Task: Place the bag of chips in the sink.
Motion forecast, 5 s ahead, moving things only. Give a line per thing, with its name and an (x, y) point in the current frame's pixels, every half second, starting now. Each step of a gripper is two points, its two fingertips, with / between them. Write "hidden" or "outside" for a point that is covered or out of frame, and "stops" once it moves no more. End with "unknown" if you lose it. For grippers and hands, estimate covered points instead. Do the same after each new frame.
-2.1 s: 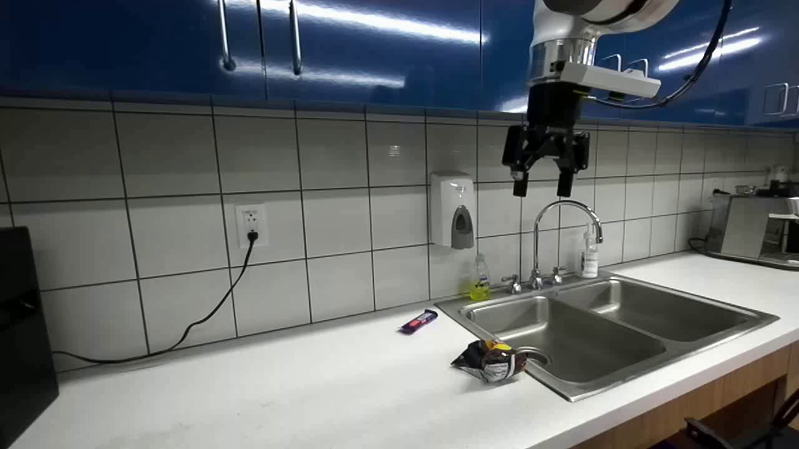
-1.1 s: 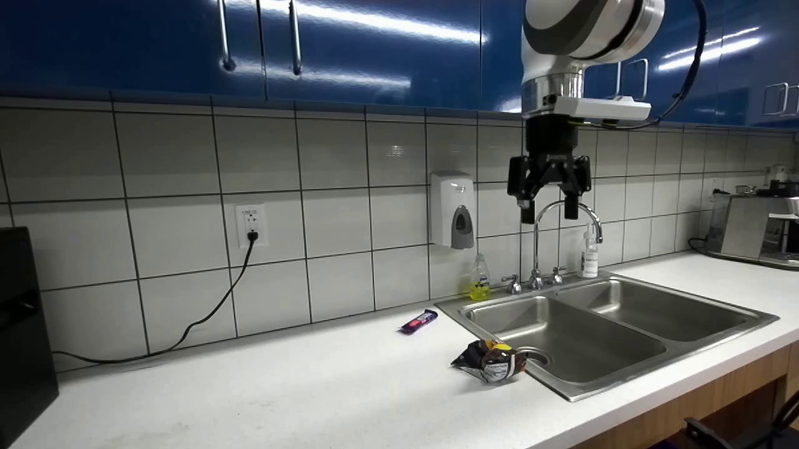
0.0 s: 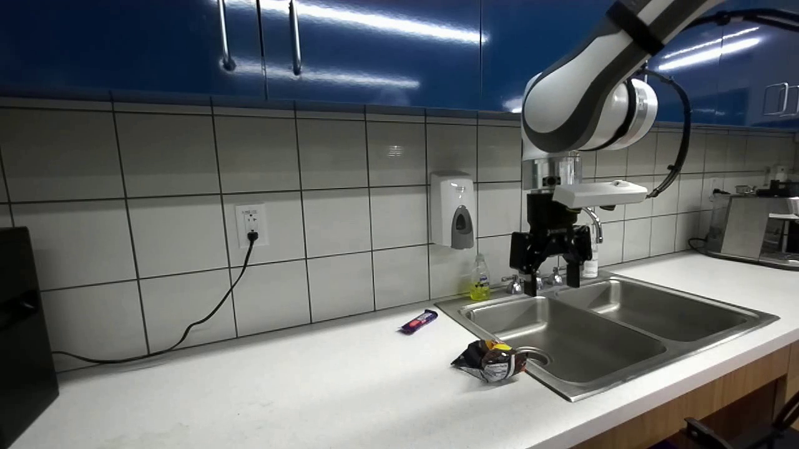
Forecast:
gripper: (570, 285)/(533, 294) (549, 308)/(514, 318) (525, 318)/(492, 328) (507, 317)/(477, 329) (503, 324)/(474, 335) (507, 331)/(478, 342) (512, 340)/(483, 352) (511, 344)/(486, 355) (503, 351)/(495, 355) (499, 351)/(498, 351) (495, 344)/(495, 344)

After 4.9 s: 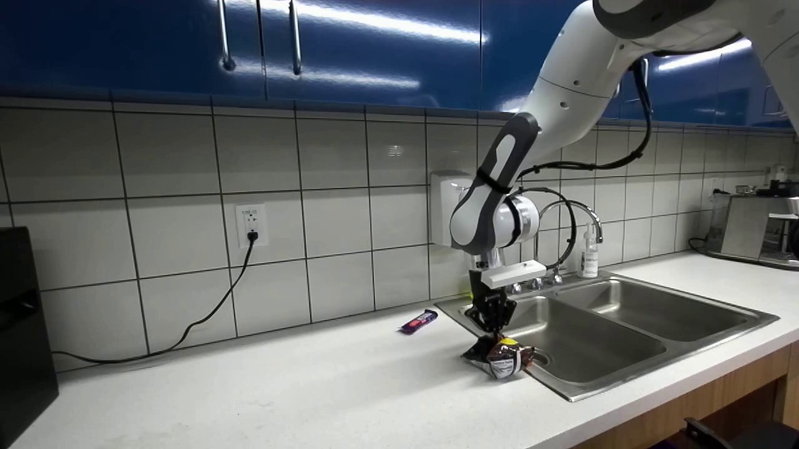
dark bag of chips: (499, 357) (488, 332) (483, 317) (504, 306) (530, 297) (549, 302) (559, 327) (568, 352) (573, 367) (574, 373) (573, 374)
gripper: (496, 346)/(496, 347) (485, 323)/(485, 323) (481, 308)/(481, 308) (502, 297)/(501, 297) (531, 289)/(531, 289) (550, 285)/(549, 285) (564, 306)/(563, 306) (571, 342)/(571, 342) (574, 364)/(574, 364) (576, 369)/(576, 369) (578, 361)/(559, 361)

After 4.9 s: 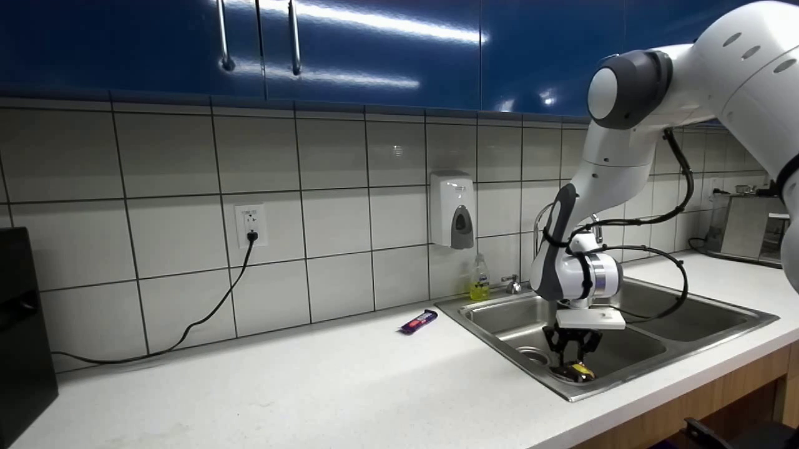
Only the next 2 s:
gripper: (579, 364)/(563, 365) (572, 333)/(540, 334) (576, 321)/(543, 324) (586, 315)/(552, 319) (599, 310)/(564, 315)

